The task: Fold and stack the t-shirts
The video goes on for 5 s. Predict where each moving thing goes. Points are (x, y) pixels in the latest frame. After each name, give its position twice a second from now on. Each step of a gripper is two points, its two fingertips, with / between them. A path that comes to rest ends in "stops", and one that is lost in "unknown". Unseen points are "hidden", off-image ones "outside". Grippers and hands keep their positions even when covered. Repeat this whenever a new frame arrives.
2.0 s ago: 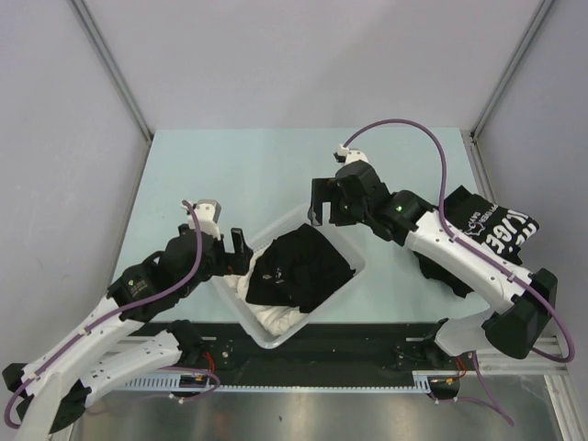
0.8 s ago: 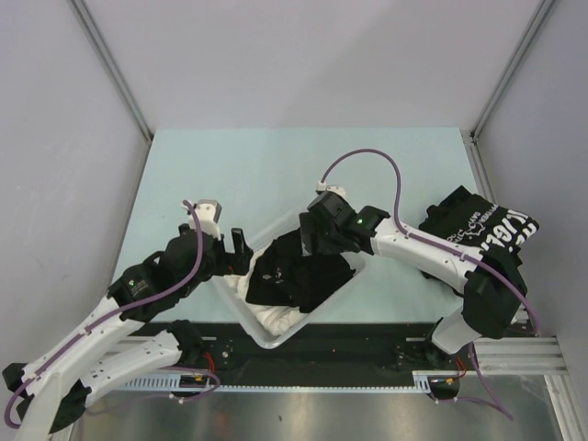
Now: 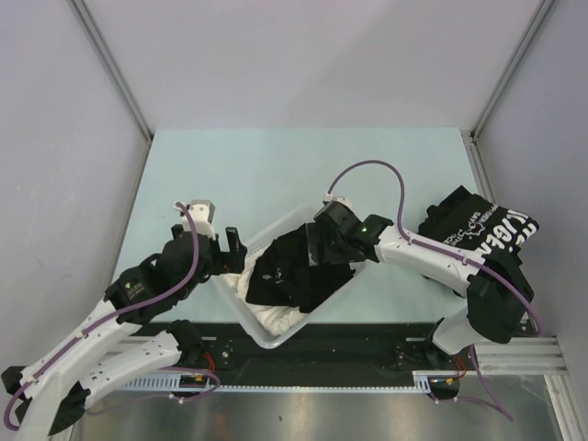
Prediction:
black t-shirt: (309, 265) (309, 265) (309, 265) (309, 265) (309, 264) (305, 259) (314, 228) (332, 195) (344, 175) stops
robot's left gripper: (211, 245)/(245, 247) (212, 246)/(246, 248) (211, 244)/(245, 246) (212, 243)/(246, 246) (212, 243)/(246, 245) (215, 243)/(249, 245) (214, 242)/(249, 245) (216, 245)/(250, 248) (211, 248)/(245, 250) (216, 252)/(250, 254) (231, 236)/(261, 239)
robot's right gripper: (312, 260)/(343, 258) (316, 263)/(345, 262) (313, 268)/(340, 265) (321, 277)/(337, 275) (327, 274)/(327, 274) (318, 239)/(318, 239) (326, 193)/(326, 193) (335, 142)/(335, 142) (337, 125)/(348, 127) (344, 157)/(359, 159) (362, 159)/(377, 161)

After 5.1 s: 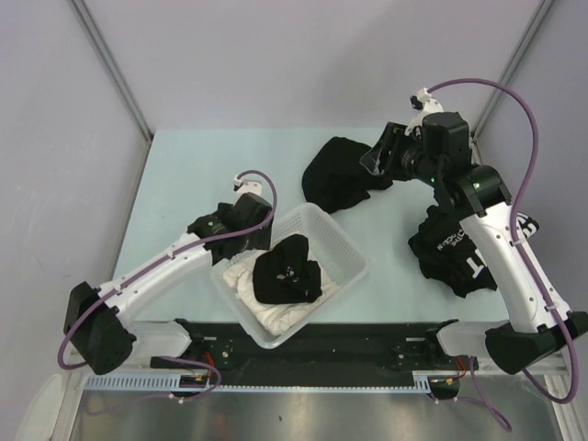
white plastic basket: (289, 275) (296, 265) (295, 236) (248, 206) (213, 178) (203, 175) (204, 175) (204, 175) (204, 175) (202, 175) (187, 183)
black shirt with small print: (286, 272) (294, 264) (294, 239) (246, 210) (212, 184) (202, 180) (203, 179) (203, 179) (203, 179) (201, 179) (188, 185)
white t-shirt: (278, 292) (287, 284) (290, 258) (248, 225) (218, 195) (210, 191) (212, 190) (212, 190) (212, 190) (211, 190) (198, 198)
robot's left gripper: (233, 234)/(261, 237) (256, 232)/(269, 235) (261, 219)/(261, 219) (200, 210)/(200, 210) (168, 187)/(168, 187) (160, 188)/(161, 187) (159, 191)/(170, 187) (187, 188)/(197, 185) (225, 203)/(238, 203) (232, 203)/(242, 205) (227, 207)/(235, 209)
robot's right gripper: (362, 159)/(378, 161) (368, 163)/(384, 165) (373, 160)/(389, 162) (371, 156)/(386, 159) (380, 163)/(395, 165) (379, 166)/(395, 168) (377, 171)/(392, 173) (374, 173)/(387, 176) (380, 171)/(394, 174) (387, 175)/(402, 178) (385, 174)/(399, 177)

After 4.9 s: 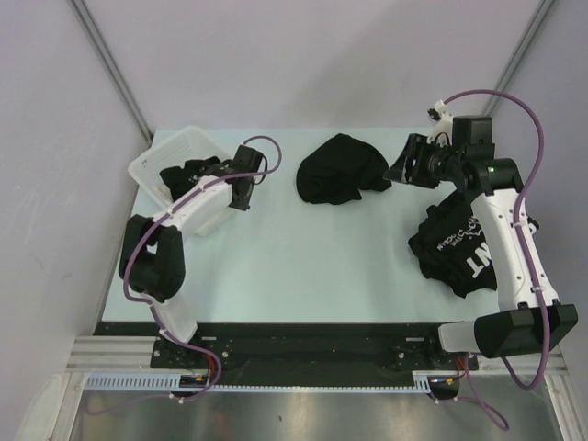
white plastic basket: (191, 180) (168, 199) (164, 204) (174, 180) (173, 178) (171, 177) (170, 176) (170, 176) (170, 176) (170, 173) (171, 163)
black shirt with small print: (191, 183) (172, 198) (168, 202) (180, 182) (179, 180) (177, 178) (176, 177) (176, 177) (176, 177) (177, 174) (178, 164)
white t-shirt: (201, 195) (183, 213) (184, 216) (196, 187) (195, 184) (194, 182) (193, 181) (193, 181) (193, 181) (193, 178) (193, 166)
robot's left gripper: (229, 205)/(236, 207) (218, 221)/(224, 223) (223, 218)/(228, 219) (236, 174)/(239, 174) (224, 160)/(228, 160) (228, 164)/(232, 164) (225, 163)/(235, 163) (206, 195)/(206, 195) (191, 218)/(191, 218) (183, 225)/(183, 225) (181, 211)/(181, 211)
robot's right gripper: (385, 175)/(400, 178) (379, 168)/(392, 171) (380, 167)/(393, 170) (388, 178)/(402, 181) (385, 189)/(399, 192) (378, 192)/(392, 195) (375, 192)/(390, 195) (375, 192)/(389, 195) (375, 193)/(388, 197) (386, 196)/(401, 199) (391, 200)/(406, 204)

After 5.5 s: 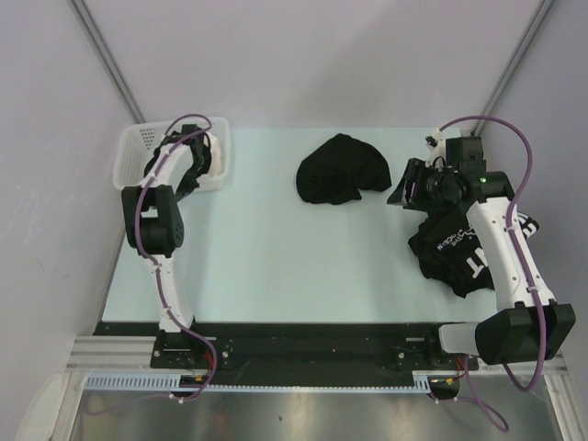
black t-shirt: (341, 170) (341, 170) (341, 170) (341, 170) (341, 170) (341, 170) (341, 170) (341, 170) (340, 167) (326, 161) (308, 171)
white plastic basket: (172, 154) (173, 150) (175, 145) stops
robot's left gripper: (175, 200)/(175, 200) (160, 205)/(160, 205) (164, 195)/(164, 195) (167, 188)/(167, 188) (178, 200)/(181, 199) (218, 189)/(221, 187) (226, 207)/(232, 205) (226, 214)/(232, 213) (230, 216)/(235, 214) (239, 220)/(244, 218) (251, 221)/(256, 219)
robot's right gripper: (389, 201)/(403, 205) (388, 202)/(402, 206) (386, 203)/(400, 207) (385, 203)/(400, 207) (367, 194)/(385, 199) (351, 200)/(368, 202) (353, 190)/(370, 192) (353, 195)/(359, 196) (348, 179)/(348, 179) (295, 83)/(295, 83) (274, 109)/(274, 109)

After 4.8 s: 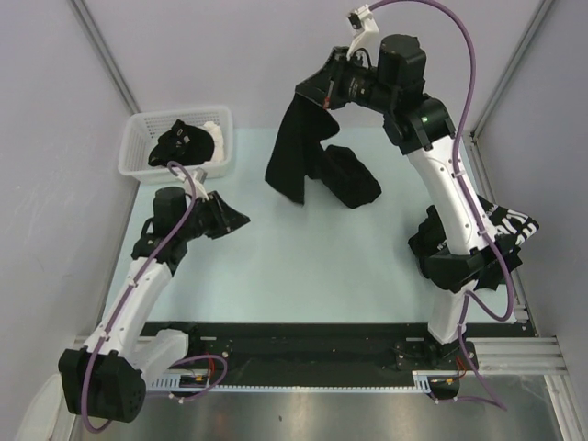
black t-shirt: (317, 158) (305, 182) (300, 204) (297, 213) (295, 217) (294, 219) stops
robot's left gripper: (244, 221)/(249, 219) (255, 221)/(260, 220) (242, 214)/(247, 213) (239, 217)/(245, 217) (242, 224)/(248, 223) (234, 236)/(240, 235) (230, 243)/(236, 241) (229, 225)/(236, 223) (228, 231)/(238, 229) (238, 235)/(245, 234) (239, 236)/(239, 236)
robot's right gripper: (296, 88)/(296, 88) (255, 136)/(255, 136) (243, 194)/(243, 194) (224, 223)/(224, 223) (209, 218)/(216, 214) (270, 170)/(283, 169) (301, 158)/(314, 157) (312, 154)/(324, 156) (312, 151)/(325, 153) (312, 150)/(324, 152) (313, 147)/(333, 150)

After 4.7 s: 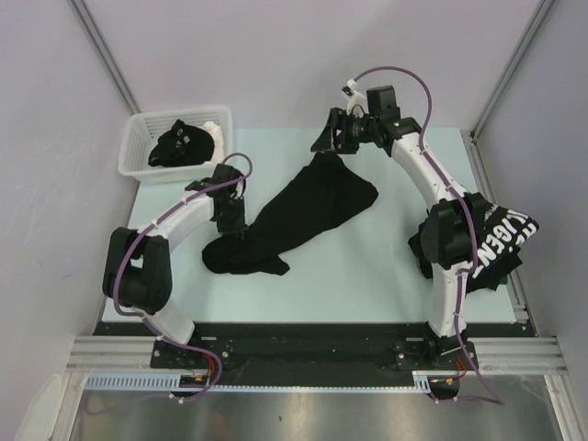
black t-shirt: (294, 219) (287, 214) (282, 212) (281, 213) (283, 215) (283, 215) (283, 215) (283, 215) (283, 213) (281, 194) (283, 169)
robot's left gripper: (242, 237)/(242, 237) (226, 217)/(226, 217) (184, 196)/(184, 196) (190, 195)/(190, 195) (198, 206)/(198, 206) (199, 208)/(199, 208) (199, 209)/(199, 209) (201, 212)/(201, 212) (201, 214)/(201, 214) (194, 201)/(194, 201) (180, 118)/(180, 118)
robot's right gripper: (312, 149)/(325, 151) (323, 149)/(345, 152) (326, 151)/(347, 157) (325, 154)/(350, 155) (352, 180)/(382, 175) (358, 188)/(384, 190) (361, 202)/(381, 205) (364, 203)/(379, 206) (365, 205)/(367, 206) (365, 192)/(365, 192) (386, 68)/(386, 68)

